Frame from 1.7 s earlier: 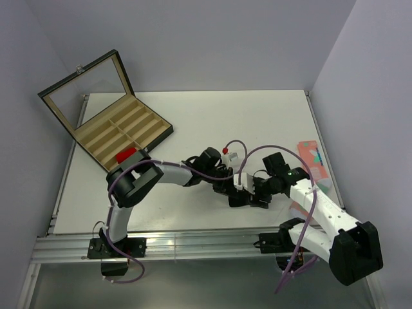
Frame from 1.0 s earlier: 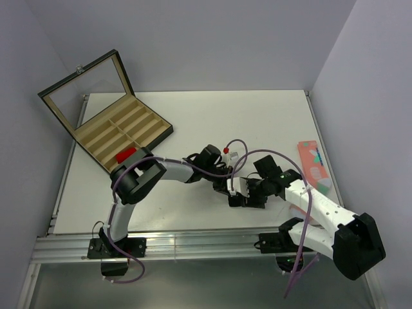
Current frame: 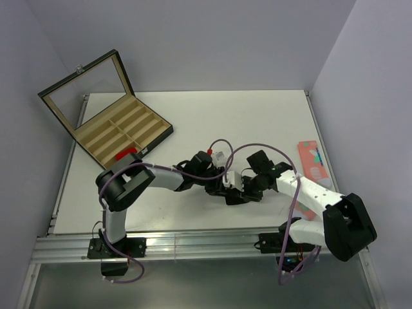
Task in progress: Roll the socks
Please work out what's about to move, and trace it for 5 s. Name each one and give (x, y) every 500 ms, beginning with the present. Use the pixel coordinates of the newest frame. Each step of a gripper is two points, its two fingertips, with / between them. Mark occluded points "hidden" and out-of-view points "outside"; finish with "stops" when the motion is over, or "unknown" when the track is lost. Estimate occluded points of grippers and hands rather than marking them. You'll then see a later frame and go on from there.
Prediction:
robot's left gripper: (228, 195)/(233, 194) (219, 191)/(225, 190) (209, 192)/(217, 194) (222, 187)/(230, 194) (227, 191)/(233, 199) (231, 190)/(237, 202) (235, 189)/(239, 201) (231, 189)/(234, 201) (232, 192)/(234, 205) (237, 190)/(237, 205) (241, 187)/(239, 202)

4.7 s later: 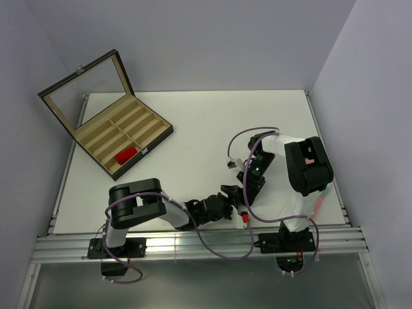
black sock: (242, 194) (244, 194) (247, 195) (249, 195) (249, 196) (247, 198) (238, 194) (222, 176) (189, 135) hidden (164, 127)
robot's left gripper: (238, 187)/(238, 202) (243, 187)/(241, 202) (245, 186)/(243, 201) (247, 192)/(245, 201) (246, 195)/(246, 202) (248, 195)/(248, 203) (241, 198)/(242, 205) (214, 176)/(218, 181) (166, 124)/(172, 127) (144, 114)/(151, 116) (144, 120)/(150, 121)
robot's right gripper: (250, 202)/(251, 200) (250, 202)/(251, 200) (252, 203)/(253, 201) (254, 203)/(256, 202) (255, 203)/(256, 202) (256, 200)/(260, 197) (254, 173)/(259, 169) (263, 162)/(269, 157) (268, 157)/(274, 151) (269, 156)/(276, 150) (269, 159)/(276, 154)

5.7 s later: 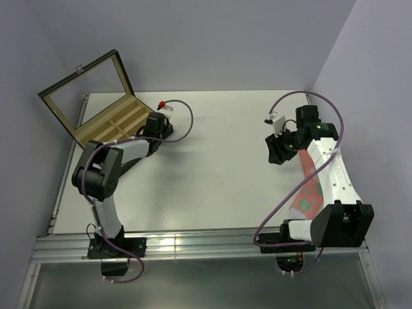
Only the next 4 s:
black sock: (165, 129) (160, 129) (158, 130) (156, 131) (156, 131) (156, 131) (156, 131) (156, 131) hidden
robot's left gripper: (150, 131)/(156, 133) (153, 129)/(158, 131) (155, 132)/(160, 133) (152, 132)/(161, 133) (152, 132)/(161, 133) (150, 130)/(161, 131) (150, 120)/(161, 121) (153, 112)/(165, 113) (156, 131)/(168, 131)

